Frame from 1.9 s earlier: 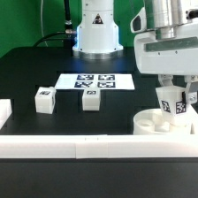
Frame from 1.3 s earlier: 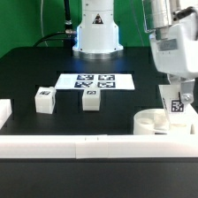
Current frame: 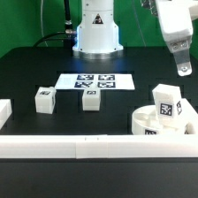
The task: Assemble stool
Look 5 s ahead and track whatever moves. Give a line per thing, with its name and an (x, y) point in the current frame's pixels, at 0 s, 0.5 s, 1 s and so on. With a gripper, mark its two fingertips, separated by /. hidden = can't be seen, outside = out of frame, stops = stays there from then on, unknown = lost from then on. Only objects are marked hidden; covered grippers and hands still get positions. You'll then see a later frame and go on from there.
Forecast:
white stool leg: (168, 106) (168, 106) (168, 106) (168, 106) (168, 106) (168, 106) (168, 106) (168, 106) (169, 106) (169, 105) (179, 106)
gripper: (183, 76)/(187, 75) (168, 80)/(195, 76) (162, 81)/outside (158, 86)/outside (158, 89)/(194, 81) (162, 90)/(196, 80) (166, 100)/(195, 90) (164, 102)/(191, 90) (163, 103)/(184, 94) (166, 102)/(180, 96) (170, 99)/(191, 99)

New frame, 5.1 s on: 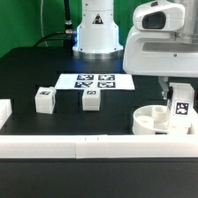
white stool leg: (181, 106) (182, 106) (183, 107) (184, 107) (189, 110) (185, 109) stops
gripper: (173, 99)/(194, 99) (173, 97)/(194, 101) (177, 97)/(191, 103) (180, 96)/(190, 103) (188, 97)/(187, 104) (192, 96)/(189, 105) (180, 72)/(180, 81) (178, 78)/(182, 87) (138, 73)/(148, 79) (130, 76)/(146, 82) (118, 78)/(149, 82)

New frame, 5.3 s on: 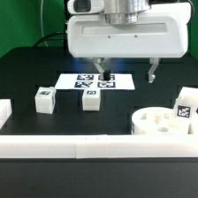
white stool leg: (92, 98) (92, 98) (92, 98) (92, 98) (92, 98) hidden hidden hidden hidden hidden (101, 79)
gripper: (113, 80)/(148, 81) (89, 88)/(123, 85) (71, 91)/(104, 89) (74, 90)/(106, 87) (68, 88)/(100, 88) (70, 88)/(101, 89) (76, 93)/(106, 94) (78, 101)/(108, 102) (85, 101)/(100, 102) (90, 86)/(106, 87) (92, 81)/(109, 83)

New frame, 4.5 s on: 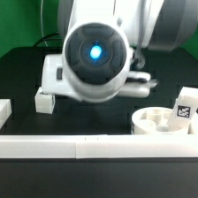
white stool leg: hidden (101, 79) (114, 82) (120, 87) (132, 80) (144, 82) (148, 94) (150, 95) (150, 97) (149, 99) (148, 101)
gripper: (90, 86)/(106, 87) (92, 81)/(109, 83) (106, 83)/(124, 84) (110, 86)/(129, 87) (124, 71)/(145, 71) (135, 75)/(157, 75) (138, 86)/(159, 86) (140, 87)/(161, 87) (140, 90)/(161, 90) (141, 94)/(162, 95) (141, 95)/(161, 96)

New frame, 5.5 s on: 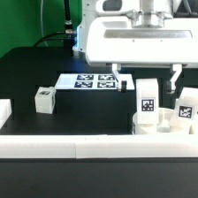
white stool leg: (186, 109) (186, 109) (186, 109) (186, 109) (186, 109) (186, 109) (186, 108) (187, 106) (187, 104) (186, 103) (184, 100)
white stool leg: (148, 103) (148, 103) (148, 103) (148, 103) (148, 103) (148, 103) (150, 103) (155, 104) (160, 105) (165, 107) (171, 108)
gripper: (128, 90)/(164, 90) (124, 75)/(165, 75) (124, 82)/(165, 81) (128, 83)/(169, 81) (128, 87)/(169, 85) (134, 96)/(166, 95) (139, 95)/(160, 95) (144, 94)/(163, 97) (150, 94)/(163, 99) (156, 94)/(161, 100) (169, 96)/(164, 101)

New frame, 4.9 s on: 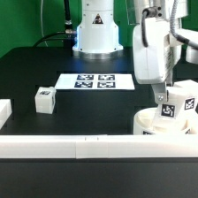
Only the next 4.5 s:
white stool leg: (184, 101) (182, 99) stops
white stool leg: (170, 108) (173, 109) stops
gripper: (167, 96)/(164, 101) (173, 96)/(164, 102) (175, 85)/(165, 95) (168, 87)/(172, 94) (165, 87)/(193, 89) (156, 89)/(196, 87) (159, 90)/outside (153, 95)/(187, 89) (152, 95)/(185, 89) (159, 103)/(190, 94)

